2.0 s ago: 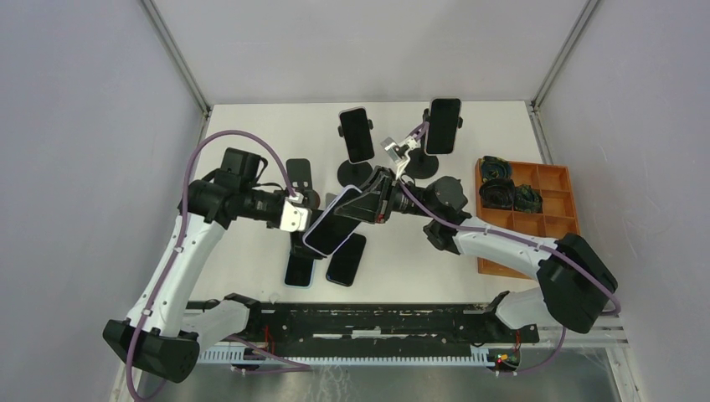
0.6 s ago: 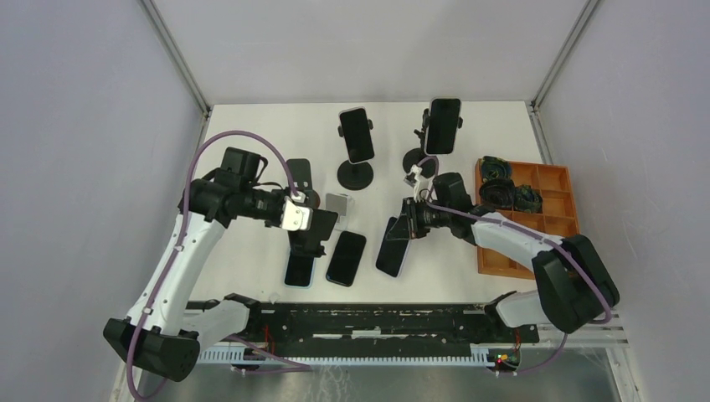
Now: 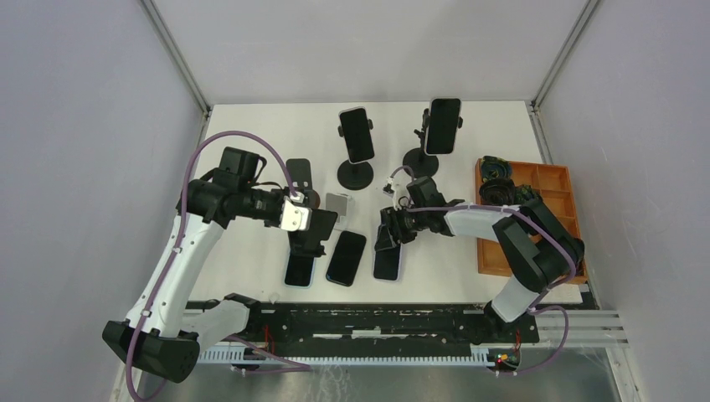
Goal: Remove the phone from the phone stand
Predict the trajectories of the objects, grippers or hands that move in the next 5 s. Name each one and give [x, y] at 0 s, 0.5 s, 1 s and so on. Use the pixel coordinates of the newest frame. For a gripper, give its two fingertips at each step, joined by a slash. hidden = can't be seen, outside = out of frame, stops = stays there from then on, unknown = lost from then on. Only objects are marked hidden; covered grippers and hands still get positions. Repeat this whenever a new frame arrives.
black folding phone stand: [315, 233] [315, 233] [317, 230] [317, 226] [318, 225] [364, 206] [411, 211] [415, 209] [419, 209] stops
robot's left gripper: [311, 212]/[311, 215] [313, 212]/[312, 216] [316, 209]/[315, 213] [316, 202]/[316, 205] [316, 199]/[316, 206] [317, 180]/[314, 218] [315, 171]/[315, 210] [314, 171]/[314, 210] [314, 171]/[315, 210] [312, 144]/[323, 177] [314, 132]/[335, 153]
robot's right gripper: [376, 248]/[386, 244] [386, 239]/[409, 228] [357, 228]/[365, 206] [330, 240]/[329, 224] [319, 224]/[318, 222] [367, 203]/[367, 203] [408, 209]/[408, 209] [411, 206]/[412, 205] [414, 213]/[432, 202] [417, 187]/[442, 175] [408, 195]/[427, 184]

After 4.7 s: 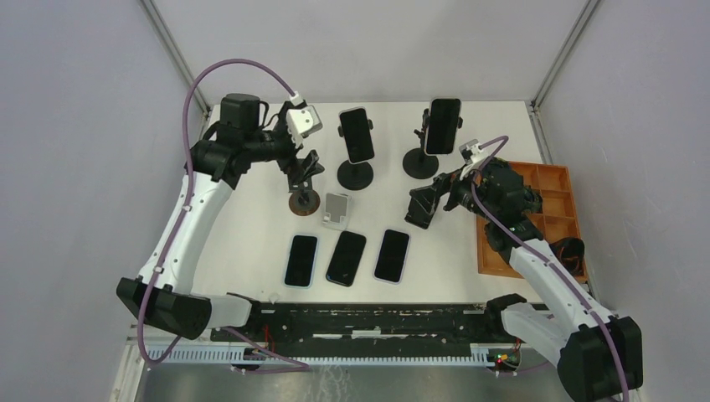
black phone with pale rim: [356, 134] [356, 134] [356, 134] [356, 134] [359, 137] [360, 138] [359, 140] [359, 140] [353, 134] [344, 171] [344, 192]
black round-base clamp stand: [355, 158] [355, 158] [355, 158] [355, 158] [356, 158] [353, 157] [348, 158] [348, 158] [346, 154] [336, 194] [336, 216]
robot's left gripper: [309, 137]/[324, 168] [321, 136]/[343, 151] [326, 125]/[349, 135] [339, 138]/[357, 147] [351, 136]/[357, 140] [352, 136]/[356, 139] [348, 138]/[352, 142] [354, 132]/[358, 136] [344, 129]/[348, 135] [336, 166]/[339, 171] [336, 186]/[338, 191]
robot's right gripper: [412, 191]/[433, 179] [407, 195]/[427, 184] [408, 198]/[426, 186] [409, 209]/[426, 196] [408, 214]/[424, 201] [408, 216]/[423, 204] [401, 215]/[415, 204] [393, 195]/[408, 182] [381, 159]/[397, 142] [353, 180]/[361, 158] [346, 186]/[348, 175]

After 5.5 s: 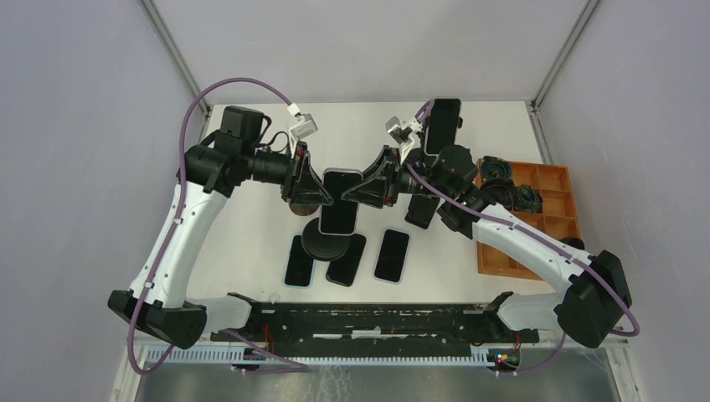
black phone with pale rim: [339, 202] [341, 200] [347, 192] [346, 189] [346, 187] [345, 185] [340, 187] [335, 183] [329, 196] [330, 199] [332, 202]
black round-base clamp stand: [331, 227] [334, 223] [344, 220] [337, 218] [333, 219] [331, 216] [327, 212] [325, 215] [318, 226] stops
robot's left gripper: [333, 195]/[335, 201] [329, 171]/[339, 194] [314, 157]/[329, 180] [316, 177]/[327, 207] [318, 199]/[321, 236] [333, 190]/[335, 219] [338, 203]/[338, 216] [336, 212]/[336, 217] [329, 222]/[328, 227] [326, 227]/[325, 232] [325, 230]/[324, 235]
robot's right gripper: [342, 195]/[342, 189] [342, 200]/[344, 197] [352, 180]/[355, 177] [350, 175]/[351, 174] [351, 173]/[351, 171] [350, 170]/[349, 168] [345, 172]/[344, 170] [341, 170]/[341, 168] [333, 184]/[333, 179] [331, 191]/[331, 183] [327, 189]/[327, 175]

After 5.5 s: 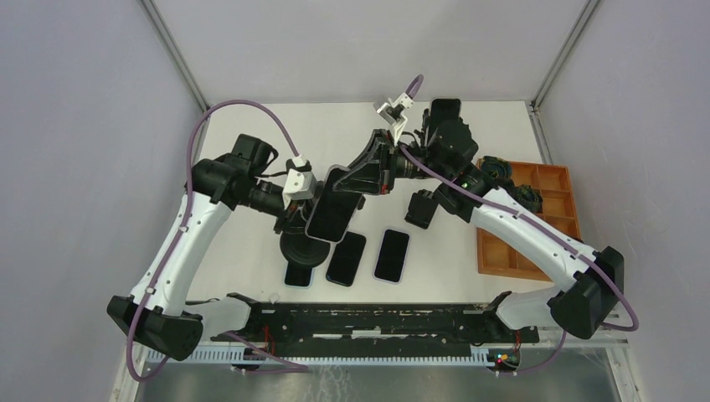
black phone with pale rim: [334, 204] [344, 202] [355, 198] [368, 175] [410, 120] [410, 162] [403, 175] [403, 193] [412, 224] [423, 258] [421, 266]
black round-base clamp stand: [316, 229] [319, 223] [321, 219] [319, 223] [314, 218] [334, 121] [341, 101] [342, 116] [343, 127] [344, 135] [344, 138]
robot's left gripper: [326, 227]/[325, 231] [328, 219]/[327, 224] [331, 220]/[330, 225] [326, 225]/[325, 230] [324, 222]/[324, 227] [349, 105]/[351, 108] [354, 99]/[356, 102] [353, 115]/[354, 118] [350, 123]/[351, 126] [346, 123]/[349, 135] [330, 110]/[340, 133]
robot's right gripper: [335, 181]/[335, 178] [349, 177]/[349, 175] [360, 177]/[360, 175] [372, 154]/[372, 151] [429, 97]/[430, 94] [421, 145]/[422, 144] [410, 155]/[411, 154] [404, 169]/[405, 168] [415, 207]/[417, 207] [421, 251]/[423, 251] [418, 248]/[421, 248]

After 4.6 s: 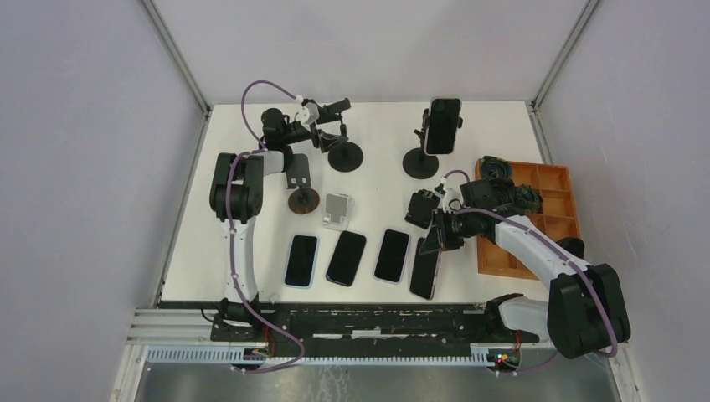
phone with lavender case: [392, 255] [392, 255] [392, 255] [379, 261] [370, 264] stops
black phone with pale rim: [426, 268] [420, 266] [420, 265] [410, 268] [400, 270] stops
black phone with grey rim: [443, 126] [443, 126] [443, 126] [443, 126] [443, 126] [443, 126] [443, 126] [429, 124] [418, 123] [409, 119] [393, 126]
black round-base clamp stand: [428, 147] [428, 147] [428, 147] [428, 147] [428, 147] [428, 147] [428, 147] [424, 145] [420, 144] [404, 144] [381, 157]
robot's left gripper: [343, 118]/[349, 137] [326, 102]/[336, 125] [309, 83]/[324, 107] [296, 110]/[311, 133] [295, 124]/[310, 146] [297, 125]/[311, 147] [323, 156]/[331, 180] [327, 157]/[336, 181] [332, 155]/[344, 176] [338, 155]/[349, 177] [335, 131]/[345, 155]
robot's right gripper: [421, 250]/[423, 250] [418, 244]/[427, 244] [426, 239]/[448, 238] [405, 255]/[423, 252] [391, 254]/[408, 252] [428, 147]/[457, 145] [439, 115]/[469, 112] [429, 107]/[445, 104] [428, 107]/[430, 106] [426, 101]/[428, 101] [407, 102]/[407, 102]

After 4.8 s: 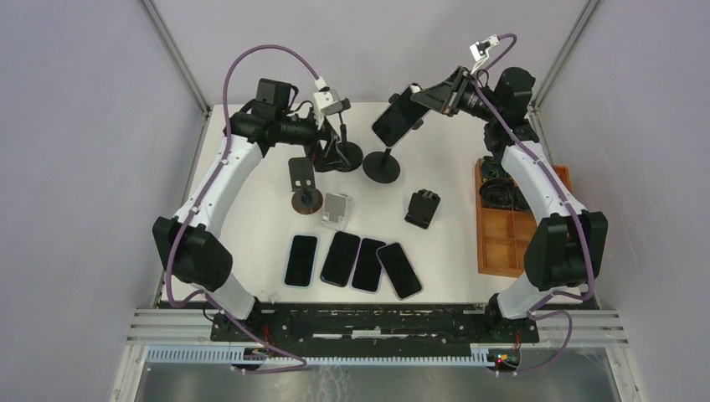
black phone with grey rim: [401, 115] [377, 149] [368, 156] [368, 158] [368, 160] [367, 161] [365, 160] [369, 176] [378, 177] [385, 176] [389, 170]
black round-base clamp stand: [389, 144] [364, 182] [356, 187] [355, 187] [353, 187] [351, 188] [350, 189] [356, 206] [363, 217] [367, 220] [371, 208]
robot's left gripper: [340, 140]/[350, 164] [342, 126]/[349, 151] [353, 145]/[352, 170] [362, 154]/[358, 182] [362, 161]/[361, 168] [363, 161]/[362, 169] [363, 161]/[362, 168] [361, 179]/[359, 187] [357, 197]/[354, 206] [353, 208]/[352, 209] [351, 172]/[353, 200]
robot's right gripper: [413, 96]/[414, 96] [386, 121]/[386, 120] [373, 129]/[373, 129] [371, 127]/[371, 126] [371, 131]/[370, 130] [375, 141]/[374, 137] [372, 145]/[371, 143] [369, 152]/[368, 150] [370, 161]/[369, 159] [381, 151]/[380, 150] [391, 141]/[389, 140]

